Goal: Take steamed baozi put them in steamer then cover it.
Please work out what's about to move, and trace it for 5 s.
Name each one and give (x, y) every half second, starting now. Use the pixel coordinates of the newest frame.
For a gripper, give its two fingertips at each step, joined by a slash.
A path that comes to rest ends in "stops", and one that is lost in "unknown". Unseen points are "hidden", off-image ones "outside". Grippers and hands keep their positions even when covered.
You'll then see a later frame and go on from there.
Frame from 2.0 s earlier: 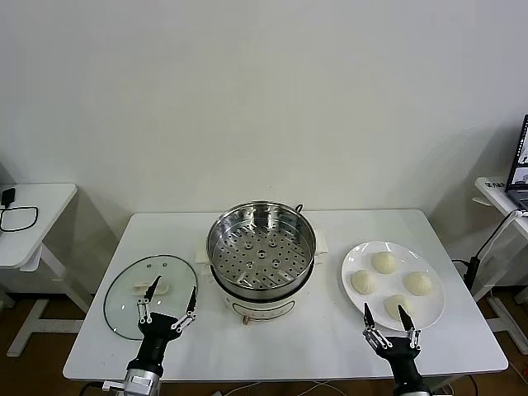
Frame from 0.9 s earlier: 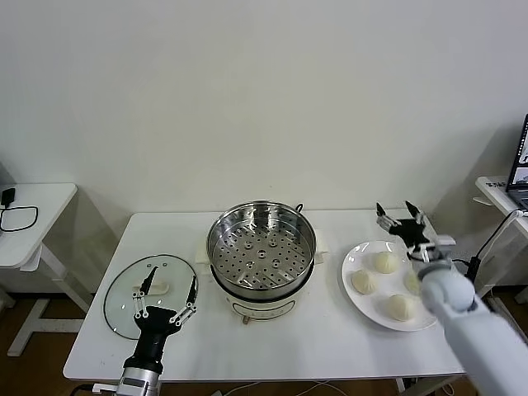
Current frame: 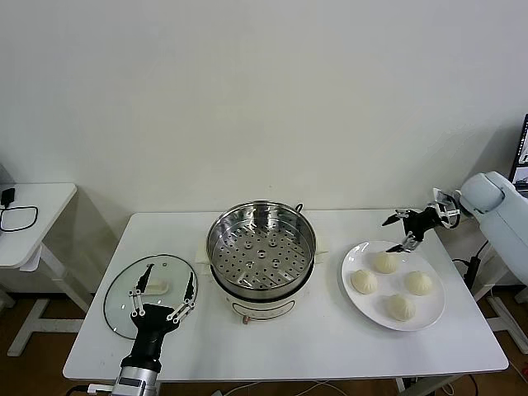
white steamed baozi: (385, 262) (385, 262) (385, 262) (385, 262) (382, 255) (342, 213) (295, 207) (274, 223) (262, 226) (254, 229) (254, 229)
robot's right gripper: (394, 233)/(401, 259) (396, 242)/(407, 267) (389, 248)/(400, 272) (385, 251)/(395, 272) (379, 236)/(389, 255) (323, 192)/(340, 208) (281, 210)/(304, 218) (261, 223)/(284, 228) (249, 225)/(273, 230) (249, 216)/(278, 223) (326, 200)/(348, 223)

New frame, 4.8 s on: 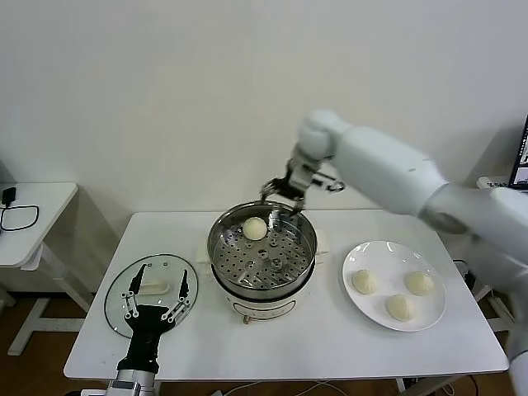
white steamed baozi: (364, 281) (364, 281) (364, 281) (364, 281) (363, 278) (349, 251) (320, 230) (279, 240) (238, 250) (235, 253) (233, 255)
robot's right gripper: (287, 198)/(313, 215) (361, 223)/(377, 248) (369, 252)/(381, 278) (364, 266)/(375, 292) (366, 269)/(374, 288) (356, 234)/(366, 253) (308, 211)/(321, 230) (260, 229)/(272, 247) (237, 239)/(249, 256) (231, 236)/(247, 260) (292, 214)/(312, 237)

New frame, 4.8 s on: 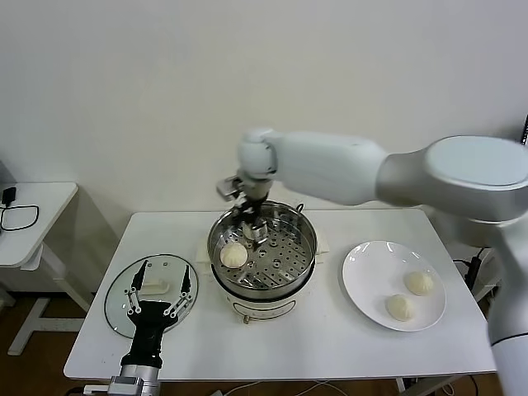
white steamed baozi: (400, 307) (400, 307) (400, 307) (400, 307) (400, 307) (399, 305) (382, 269) (325, 231) (284, 242) (273, 260) (271, 269)
robot's right gripper: (253, 222)/(272, 245) (350, 226)/(370, 250) (387, 267)/(408, 292) (396, 287)/(417, 312) (395, 293)/(416, 319) (396, 295)/(413, 317) (377, 257)/(393, 277) (309, 212)/(331, 227) (271, 243)/(297, 248) (264, 265)/(289, 264) (262, 270)/(291, 268)

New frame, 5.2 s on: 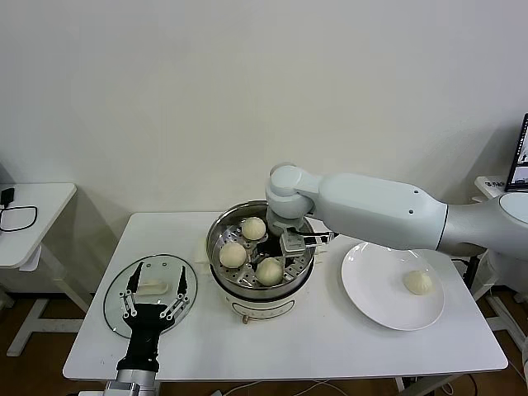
white steamed baozi: (418, 283) (418, 283) (418, 283) (418, 283) (418, 283) (418, 283) (413, 272) (372, 233) (312, 219) (288, 232) (287, 239)
robot's right gripper: (259, 268)/(291, 266) (269, 231)/(301, 239) (355, 208)/(373, 233) (406, 242)/(419, 268) (419, 264)/(431, 290) (417, 270)/(428, 296) (416, 269)/(426, 290) (372, 222)/(382, 242) (306, 206)/(320, 226) (285, 225)/(299, 243) (286, 230)/(300, 249)

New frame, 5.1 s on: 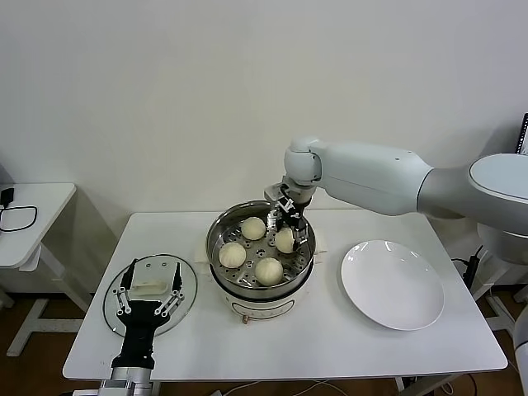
glass lid with white handle: (150, 297) (150, 297) (150, 297) (150, 297) (150, 297) (150, 297) (150, 297) (150, 297) (150, 297) (147, 294) (142, 290)
robot's left gripper: (133, 261)/(178, 265) (132, 261)/(177, 264) (129, 257)/(175, 261) (129, 254)/(173, 261) (133, 265)/(164, 279) (141, 280)/(156, 297) (142, 278)/(151, 295) (143, 270)/(151, 287) (145, 263)/(151, 281) (147, 266)/(151, 276) (145, 268)/(146, 270)
robot's right gripper: (285, 230)/(300, 250) (280, 226)/(298, 249) (250, 182)/(256, 214) (306, 111)/(279, 134) (383, 158)/(349, 164) (402, 205)/(369, 207) (402, 225)/(369, 225) (404, 231)/(371, 231) (402, 233)/(369, 234) stops

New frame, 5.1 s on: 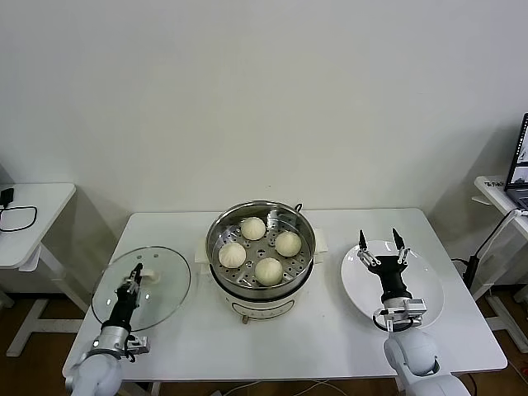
glass lid with white handle: (141, 289) (139, 238) (200, 219) (247, 229) (257, 236) (261, 241) stops
robot's left gripper: (142, 265)/(143, 267) (133, 215)/(135, 218) (188, 187)/(189, 190) (241, 195)/(242, 199) (257, 204)/(257, 208) (261, 207)/(262, 211) (262, 212)/(263, 215) (263, 215)/(263, 218) (263, 215)/(263, 218) (261, 213)/(261, 223) (258, 214)/(261, 236)

